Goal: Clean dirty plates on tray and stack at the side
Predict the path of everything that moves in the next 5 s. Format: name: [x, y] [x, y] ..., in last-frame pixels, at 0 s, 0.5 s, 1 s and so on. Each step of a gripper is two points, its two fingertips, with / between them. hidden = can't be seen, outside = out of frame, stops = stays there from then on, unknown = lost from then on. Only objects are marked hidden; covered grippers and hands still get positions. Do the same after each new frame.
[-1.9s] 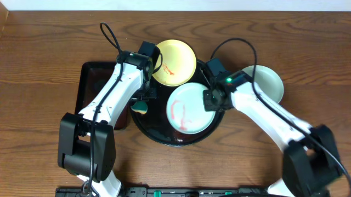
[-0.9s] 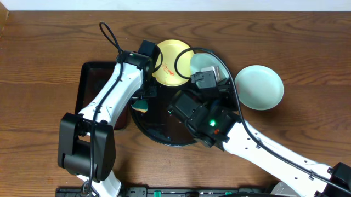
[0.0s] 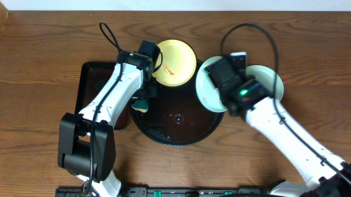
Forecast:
pale green plate with red smear: [217, 84] [246, 76] [251, 81] [256, 86] stops
yellow plate: [173, 63] [173, 63] [173, 63] [173, 63] [173, 63] [173, 63] [173, 72] [173, 93] [175, 102] [175, 102] [172, 100]
robot's right gripper: [240, 81]/[240, 81] [274, 79]/[274, 79] [282, 90]/[283, 90] [269, 67]/[278, 72] [199, 61]/[210, 61] [192, 69]/[199, 69] [194, 77]/[197, 78] [197, 97]/[197, 97] [188, 91]/[201, 87] [184, 86]/[192, 82] [193, 92]/[193, 92]

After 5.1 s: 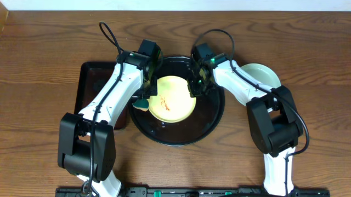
green and yellow sponge: [141, 99] [144, 98] [151, 96] [160, 99] [171, 106] [171, 98] [163, 100] [165, 101] [173, 96] [149, 90] [153, 90]
robot's left gripper: [142, 94]/[143, 94] [142, 94]/[144, 94] [150, 91]/[151, 91] [163, 93]/[165, 93] [173, 109]/[174, 110] [172, 95]/[173, 96] [153, 97]/[155, 98] [178, 109]/[179, 110] [171, 94]/[173, 94] [147, 87]/[149, 87] [153, 86]/[155, 86]

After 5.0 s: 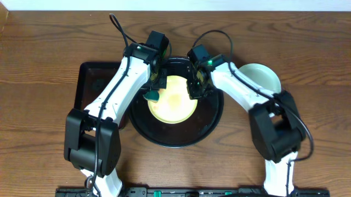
yellow plate: [173, 99] [197, 82] [208, 70] [211, 69] [211, 82] [246, 79] [258, 86] stops
green and yellow sponge: [153, 90] [147, 88] [146, 87] [146, 87] [146, 87] [146, 87] [136, 86] [106, 83] [106, 101] stops
robot's left gripper: [153, 86]/[155, 86] [145, 84]/[147, 84] [145, 83]/[147, 83] [145, 83]/[147, 83] [145, 83]/[147, 83] [145, 83]/[147, 83] [144, 85]/[145, 85] [104, 78]/[105, 78] [103, 98]/[111, 98] [90, 88]/[111, 85] [77, 78]/[102, 74]
robot's right gripper: [197, 95]/[197, 95] [222, 74]/[222, 74] [227, 67]/[227, 67] [230, 65]/[230, 65] [234, 76]/[234, 76] [272, 81]/[272, 81] [274, 88]/[286, 93] [247, 75]/[272, 80] [240, 77]/[265, 80] [243, 73]/[270, 76] [262, 74]/[295, 76]

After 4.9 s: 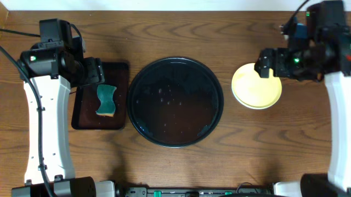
robot's left gripper: [77, 78]/[102, 74] [77, 78]/[102, 74] [77, 78]/[102, 74] [77, 78]/[102, 74] [77, 78]/[102, 74] [77, 78]/[102, 74] [70, 69]/[97, 65] [81, 94]/[108, 92] [97, 107]/[121, 107] [99, 112]/[122, 112] [99, 112]/[122, 112]
robot's right gripper: [256, 66]/[288, 68] [278, 102]/[318, 100] [281, 91]/[324, 81] [257, 107]/[289, 102] [253, 114]/[282, 110] stops

